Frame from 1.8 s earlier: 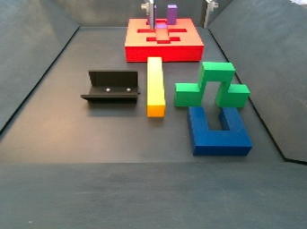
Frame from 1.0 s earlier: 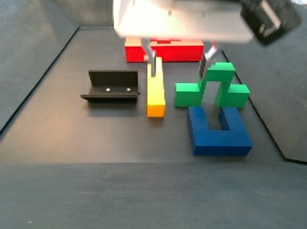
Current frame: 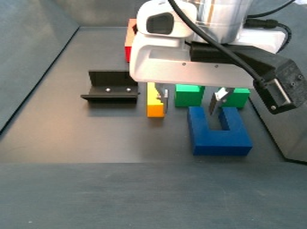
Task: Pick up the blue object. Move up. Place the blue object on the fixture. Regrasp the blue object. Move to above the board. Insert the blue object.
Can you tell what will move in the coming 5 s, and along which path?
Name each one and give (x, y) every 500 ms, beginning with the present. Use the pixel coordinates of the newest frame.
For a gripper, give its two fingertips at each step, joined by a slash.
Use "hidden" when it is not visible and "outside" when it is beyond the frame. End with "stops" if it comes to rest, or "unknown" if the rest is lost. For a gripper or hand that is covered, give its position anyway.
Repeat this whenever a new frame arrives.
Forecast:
blue U-shaped block: (219, 133) (219, 133) (218, 133) (218, 134) (219, 134) (221, 134) (223, 131) (225, 121) (227, 111) (206, 77) (182, 40)
gripper: (164, 109)/(207, 112) (169, 110)/(210, 113) (172, 111)/(211, 114) (173, 115)/(211, 117) (186, 117)/(203, 118) (187, 114)/(204, 115) (189, 116)/(206, 117) (190, 106)/(208, 108) (191, 96)/(210, 97) (167, 54)/(189, 57) (148, 22)/(169, 23)

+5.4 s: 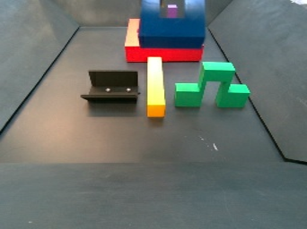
blue U-shaped block: (172, 20) (149, 35) (132, 51) (120, 59) (115, 66) (110, 69) (106, 71) (107, 73) stops
gripper: (140, 2)/(160, 3) (122, 13)/(141, 16) (108, 29)/(125, 33) (97, 39)/(114, 42) (91, 49)/(107, 50) (87, 50)/(103, 51) (83, 55)/(99, 57) (85, 58)/(100, 59) (72, 57)/(107, 60) (69, 56)/(105, 59) (68, 60)/(104, 62)

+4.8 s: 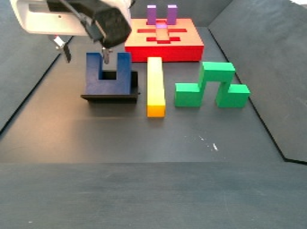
blue U-shaped block: (108, 75) (108, 75) (108, 75) (108, 75) (108, 75) (108, 75) (108, 74) (104, 74) (103, 72) (102, 71) (97, 49)
gripper: (68, 59)/(104, 61) (71, 61)/(107, 61) (73, 58)/(110, 59) (68, 58)/(105, 61) (68, 60)/(104, 63) (70, 62)/(105, 65) (72, 64)/(107, 67) (81, 63)/(97, 64) (80, 62)/(96, 63) (78, 59)/(94, 60) (75, 43)/(91, 45)

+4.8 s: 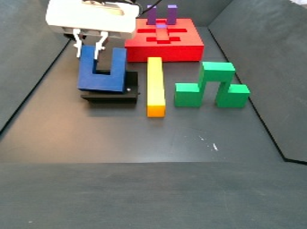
blue U-shaped block: (102, 70) (88, 18) hidden hidden hidden hidden hidden (158, 4) (162, 17) (163, 22) (165, 23)
gripper: (79, 58)/(95, 60) (62, 4)/(81, 6) outside outside outside outside outside outside (141, 8)/(154, 8) (141, 13)/(154, 14) (144, 13)/(157, 14)

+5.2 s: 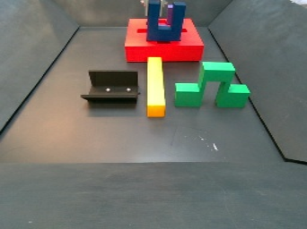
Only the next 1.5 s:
blue U-shaped block: (166, 23) (166, 24) (166, 26) (165, 32)
gripper: (145, 13)/(158, 14) (146, 14)/(159, 15) (146, 15)/(159, 16) (146, 26)/(158, 27)

